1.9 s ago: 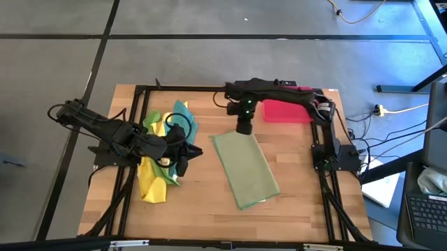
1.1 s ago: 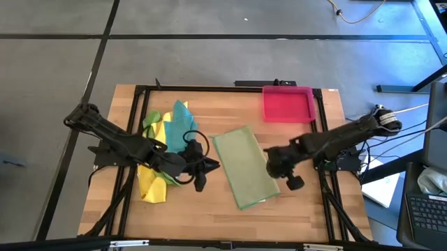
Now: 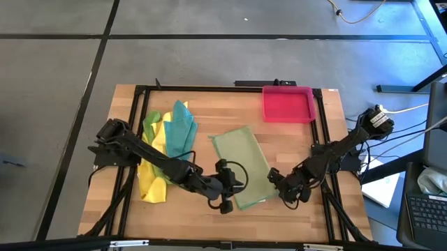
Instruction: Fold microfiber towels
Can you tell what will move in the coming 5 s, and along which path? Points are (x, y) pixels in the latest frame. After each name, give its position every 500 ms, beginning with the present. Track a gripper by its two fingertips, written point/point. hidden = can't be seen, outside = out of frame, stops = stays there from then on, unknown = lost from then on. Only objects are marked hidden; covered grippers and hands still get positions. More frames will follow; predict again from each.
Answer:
pale green towel: (245, 167) (245, 167) (245, 167) (245, 167) (244, 168) (243, 168) (242, 165) (240, 156) (239, 151) (241, 147) (242, 144)
robot's left gripper: (243, 185)/(244, 187) (243, 185)/(244, 187) (243, 184)/(244, 186) (243, 183)/(244, 185) (243, 183)/(244, 185) (242, 187)/(242, 190) (227, 177)/(228, 180) (217, 162)/(218, 164) (217, 154)/(217, 157) stops
robot's right gripper: (282, 193)/(276, 189) (281, 192)/(275, 188) (283, 197)/(276, 193) (284, 194)/(278, 191) (281, 194)/(277, 192) (275, 196)/(275, 195) (260, 188)/(260, 187) (248, 153)/(248, 152) (247, 135)/(247, 134) (247, 127)/(247, 126) (248, 129)/(248, 127)

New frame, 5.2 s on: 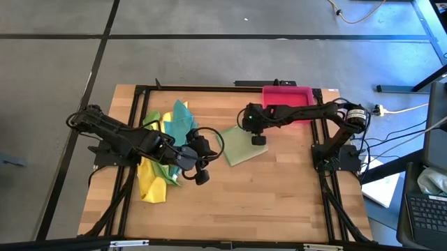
pale green towel: (242, 144) (242, 144) (242, 143) (242, 143) (242, 143) (242, 143) (240, 143) (237, 142) (237, 140) (237, 139) (243, 131)
robot's left gripper: (217, 155)/(218, 157) (217, 155)/(218, 157) (217, 155)/(218, 157) (218, 154)/(218, 157) (224, 144)/(225, 146) (234, 129)/(235, 131) (243, 109)/(243, 112) (236, 111)/(235, 113) (231, 107)/(231, 109) (230, 110)/(229, 112) (224, 101)/(223, 103)
robot's right gripper: (249, 128)/(249, 125) (249, 121)/(251, 113) (254, 141)/(256, 135) (254, 137)/(257, 132) (271, 154)/(276, 153) (264, 153)/(272, 157) (256, 148)/(264, 157) (245, 146)/(252, 154) (249, 145)/(255, 150) (255, 146)/(255, 147) (241, 143)/(241, 143)

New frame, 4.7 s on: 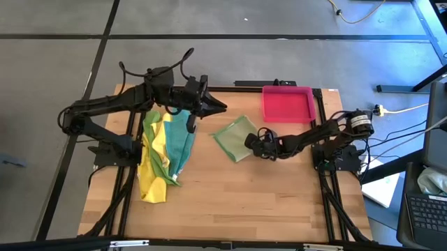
pale green towel: (237, 139) (247, 126) (256, 113) (265, 107) (273, 104) (281, 102) (285, 103) stops
robot's left gripper: (226, 107)/(226, 109) (222, 100)/(222, 103) (221, 101)/(220, 103) (218, 94)/(218, 96) (217, 84)/(217, 86) (217, 85)/(217, 87) (216, 83)/(217, 86) (216, 82)/(216, 85) (216, 82)/(216, 85) (216, 86)/(217, 88) (216, 89)/(217, 91)
robot's right gripper: (251, 145)/(252, 146) (241, 137)/(242, 137) (261, 109)/(262, 108) (276, 97)/(276, 97) (289, 87)/(289, 87) (294, 98)/(294, 97) (295, 102)/(296, 101) (299, 100)/(301, 99) (294, 96)/(301, 92) (287, 105)/(293, 102) (286, 105)/(290, 102)

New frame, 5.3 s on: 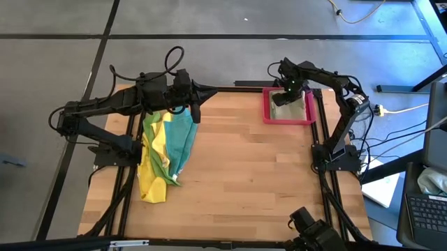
robot's left gripper: (216, 89)/(217, 91) (212, 87)/(213, 89) (193, 107)/(194, 108) (176, 109)/(177, 111) (165, 114)/(168, 117) (165, 120)/(168, 123) (160, 127)/(163, 129) (164, 122)/(167, 125) stops
robot's right gripper: (285, 105)/(289, 103) (279, 106)/(283, 104) (256, 99)/(259, 97) (255, 116)/(257, 112) (259, 106)/(261, 102) (257, 98)/(260, 94) stops

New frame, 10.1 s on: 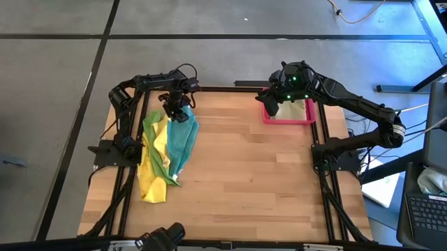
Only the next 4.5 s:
teal towel: (182, 137) (182, 137) (182, 137) (182, 137) (182, 137) (185, 135) (196, 135) (204, 139) (206, 133) (208, 138)
robot's left gripper: (170, 119)/(173, 122) (167, 121)/(170, 124) (168, 122)/(171, 126) (169, 122)/(171, 125) (170, 123)/(170, 123) (184, 115)/(184, 115) (197, 111)/(197, 111) (195, 115)/(195, 115) (204, 112)/(204, 112) (204, 118)/(204, 118)
robot's right gripper: (255, 98)/(258, 95) (255, 98)/(258, 95) (254, 99)/(257, 95) (254, 100)/(256, 96) (254, 100)/(256, 96) (252, 99)/(254, 95) (228, 102)/(228, 96) (211, 113)/(208, 103) (211, 122)/(210, 113) (216, 126)/(216, 117)

